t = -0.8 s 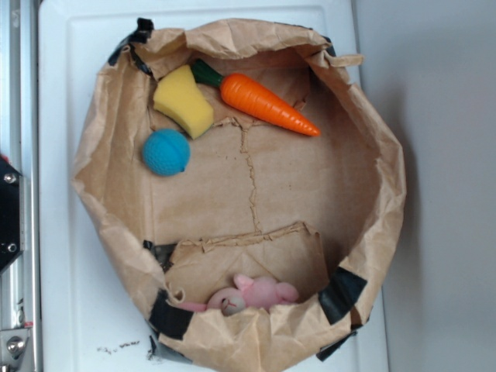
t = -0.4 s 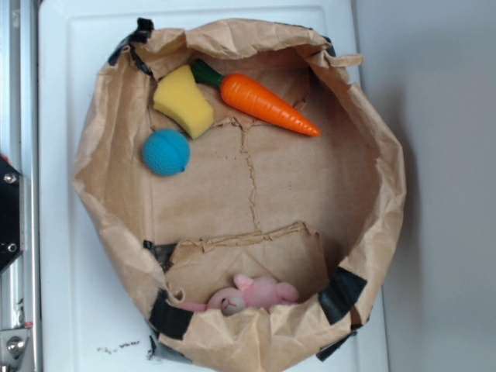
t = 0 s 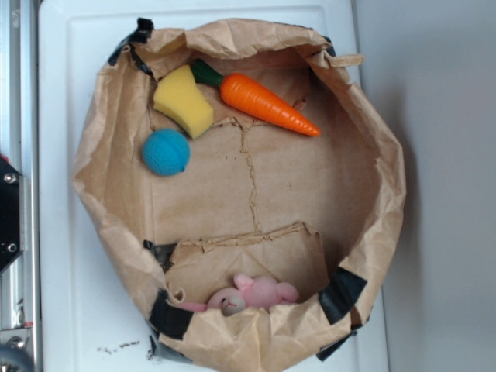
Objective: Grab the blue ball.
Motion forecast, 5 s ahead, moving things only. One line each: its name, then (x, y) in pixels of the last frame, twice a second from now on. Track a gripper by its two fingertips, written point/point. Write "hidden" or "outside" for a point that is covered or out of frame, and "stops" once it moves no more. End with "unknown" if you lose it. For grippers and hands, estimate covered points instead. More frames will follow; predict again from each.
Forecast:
robot's right gripper: outside (103, 220)/(129, 351) (174, 164)/(221, 256) (170, 160)/(216, 251) (175, 158)/(220, 245) (183, 131)/(222, 207) (174, 118)/(209, 188) (161, 127)/(202, 188) (155, 153)/(201, 205) (174, 165)/(210, 208) (174, 181)/(199, 215)

